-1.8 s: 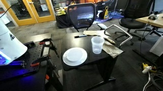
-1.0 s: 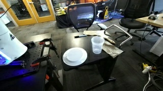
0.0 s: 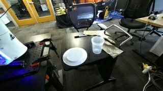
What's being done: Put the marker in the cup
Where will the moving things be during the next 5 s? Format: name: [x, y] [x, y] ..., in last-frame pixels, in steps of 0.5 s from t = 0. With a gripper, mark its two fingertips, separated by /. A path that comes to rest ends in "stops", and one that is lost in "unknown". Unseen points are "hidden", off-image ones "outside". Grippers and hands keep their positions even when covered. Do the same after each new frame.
marker with black cap: [80, 36] [80, 36] [80, 36] [80, 36] [80, 36] [80, 36] [80, 36] [80, 36] [80, 36] [81, 35] [84, 30]
gripper: [71, 11]/[67, 8] [75, 17]/[72, 15] [79, 23]/[76, 20] [79, 24]/[76, 21] [80, 29]/[78, 25] [81, 33]/[78, 29] [81, 35]/[79, 31] [83, 36]/[81, 32] [82, 37]/[81, 35] [82, 36]/[82, 35] [86, 30]/[86, 29]

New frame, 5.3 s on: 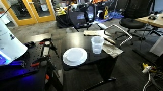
marker with black cap: [86, 25] [89, 22] [92, 19] [95, 18] [92, 16] [92, 16] [94, 17] [97, 17] [98, 21] [98, 24] [99, 28]
gripper: [88, 25]/[88, 24] [89, 20]/[89, 19] [93, 19]/[93, 18] [96, 18]/[96, 17] [92, 16]/[93, 16] [92, 16]/[93, 16] [95, 13]/[96, 13] [98, 15]/[100, 15] [98, 21]/[100, 20] [98, 25]/[100, 24] [99, 27]/[101, 27]

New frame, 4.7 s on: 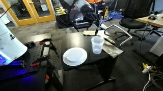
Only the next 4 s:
marker with black cap: [99, 26] [100, 29] [101, 33] [102, 36] [102, 37] [102, 38] [101, 38] [97, 44] [97, 45]
gripper: [99, 26]/[100, 25] [100, 29]/[102, 29] [102, 32]/[103, 32] [101, 36]/[103, 36] [101, 38]/[103, 38] [101, 38]/[103, 37] [99, 39]/[102, 38] [96, 37]/[105, 35] [95, 33]/[107, 31]

